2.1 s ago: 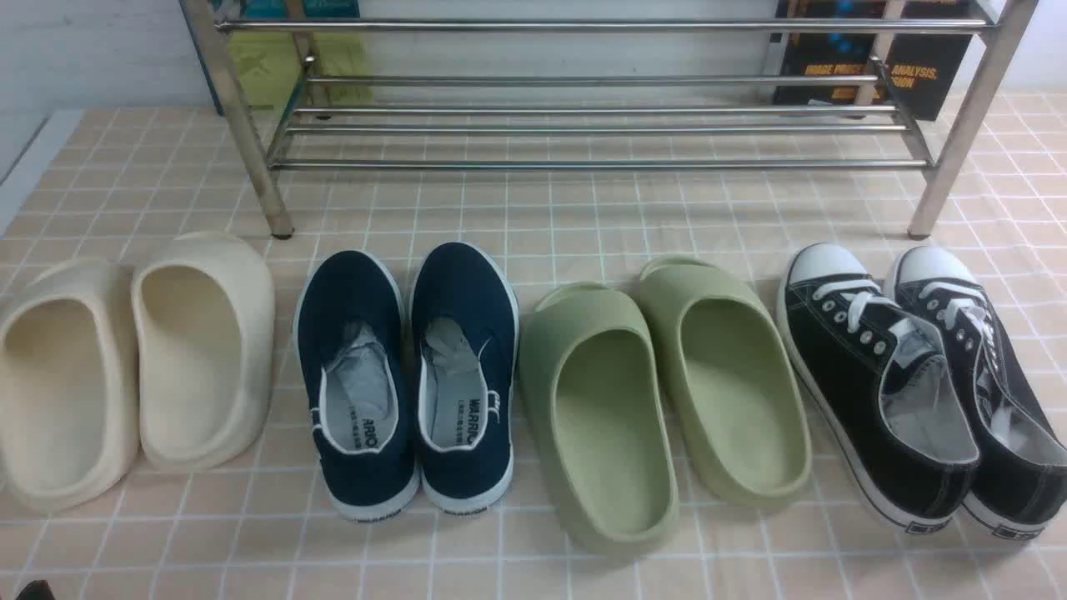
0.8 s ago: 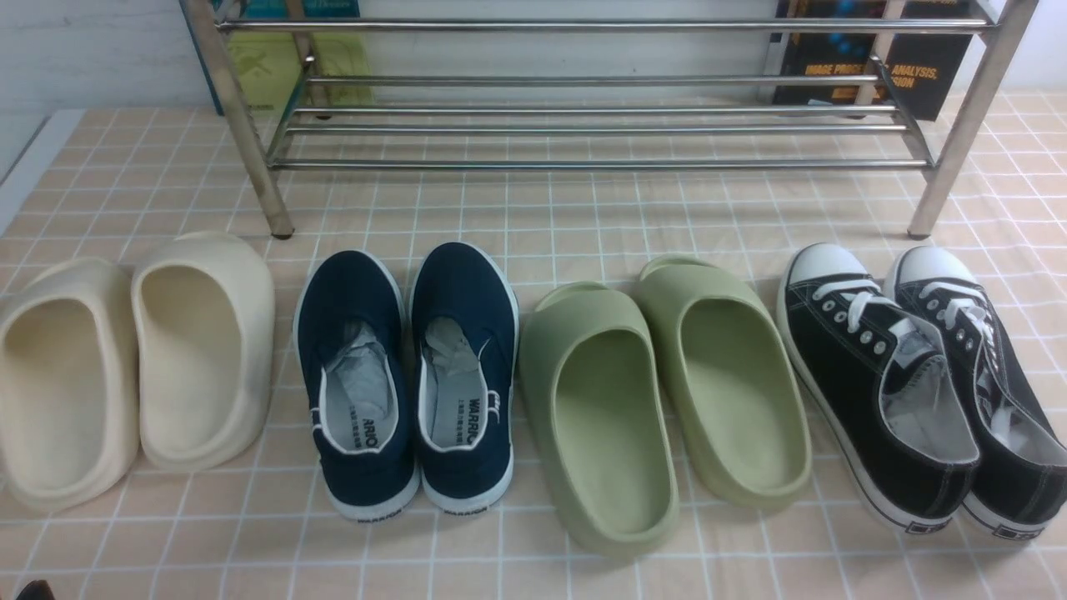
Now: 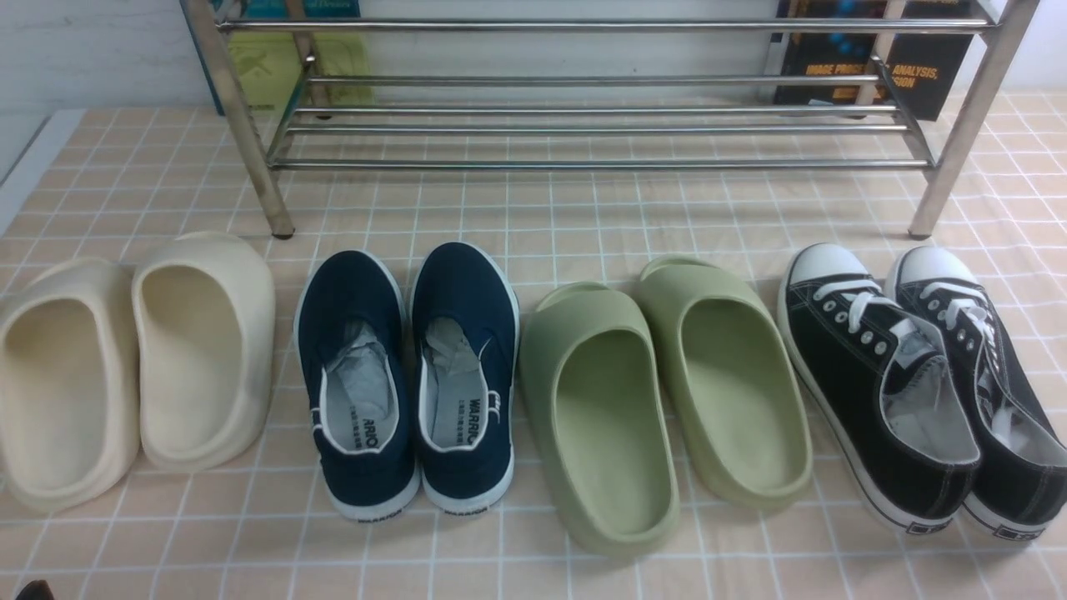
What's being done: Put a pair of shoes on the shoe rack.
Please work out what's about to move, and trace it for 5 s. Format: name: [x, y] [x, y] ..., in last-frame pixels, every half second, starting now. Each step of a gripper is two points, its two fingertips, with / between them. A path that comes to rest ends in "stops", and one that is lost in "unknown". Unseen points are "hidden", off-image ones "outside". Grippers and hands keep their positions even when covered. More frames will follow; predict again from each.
navy slip-on shoe: [357, 385] [357, 385] [357, 385] [357, 385] [357, 385] [357, 385] [364, 332] [376, 251] [386, 192] [395, 157] [402, 132]
robot's left gripper: outside outside/[82, 579] outside outside [123, 419]/[163, 423] [296, 404]/[373, 399] [335, 451]/[371, 449] [324, 331]/[330, 332] [394, 201]/[400, 201] [377, 164]/[382, 162] [398, 116]/[420, 110]

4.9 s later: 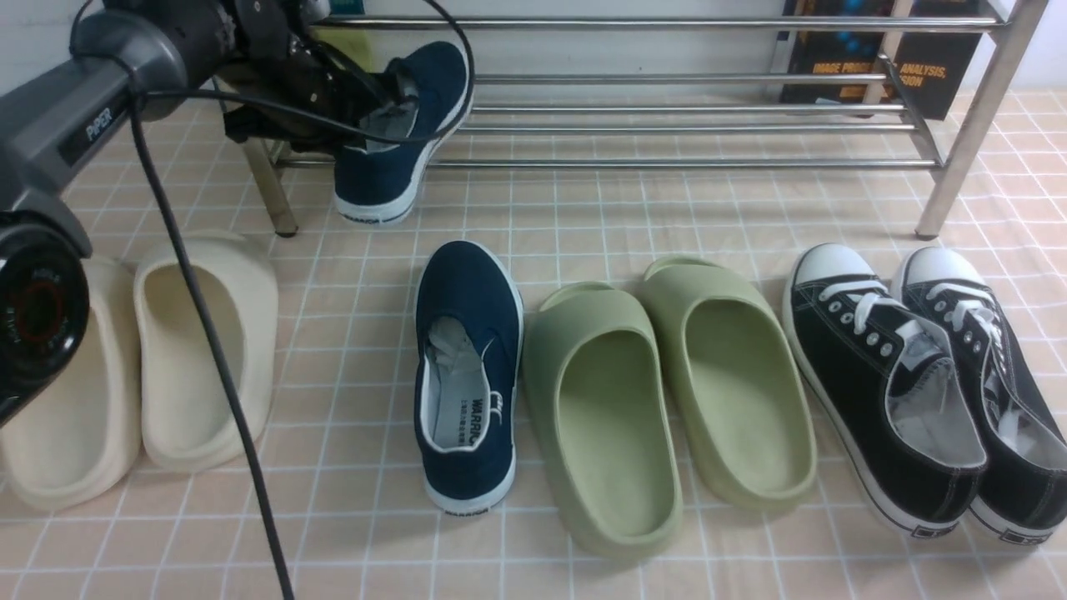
robot's left gripper: [400, 136]/[411, 133] [344, 77]/[387, 72] [350, 257]/[353, 258] [381, 182]/[381, 182] [420, 128]/[421, 128] [411, 146]/[413, 146] [463, 167]/[466, 167] [437, 146]/[439, 146] [338, 52]/[342, 53] [329, 358]/[335, 358] [428, 411]/[476, 418]

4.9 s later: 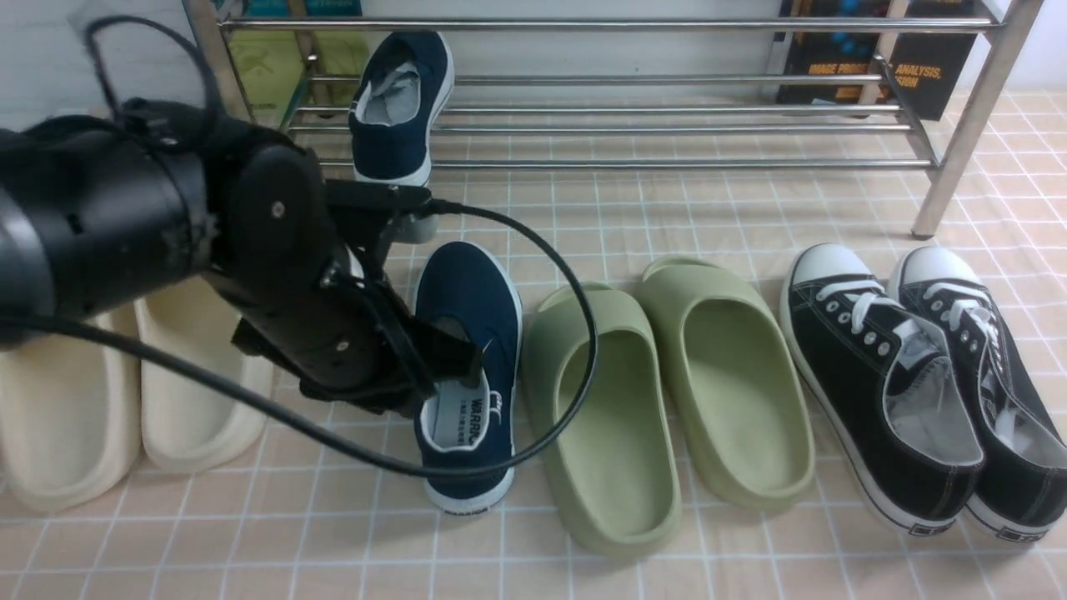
navy slip-on shoe: [465, 377] [464, 374] [463, 329] [479, 206] [486, 136] [485, 124] [484, 124] [488, 118] [492, 110] stops
robot's left gripper: [427, 404]/[457, 410] [444, 436]/[491, 441] [457, 331]/[461, 332] [478, 214]/[482, 214] [508, 145]/[513, 144] [477, 81]/[510, 75] [453, 149]/[473, 152] [493, 202]/[493, 202] [504, 150]/[504, 150] outside outside

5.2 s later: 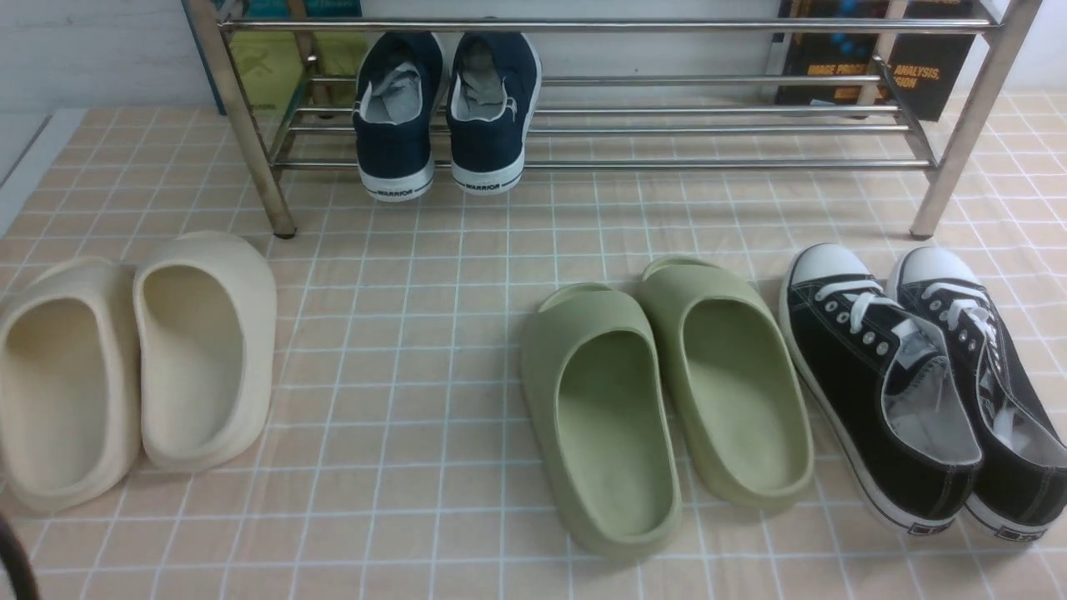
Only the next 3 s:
robot's left gripper: outside outside outside [14, 578]/[19, 578] outside stops

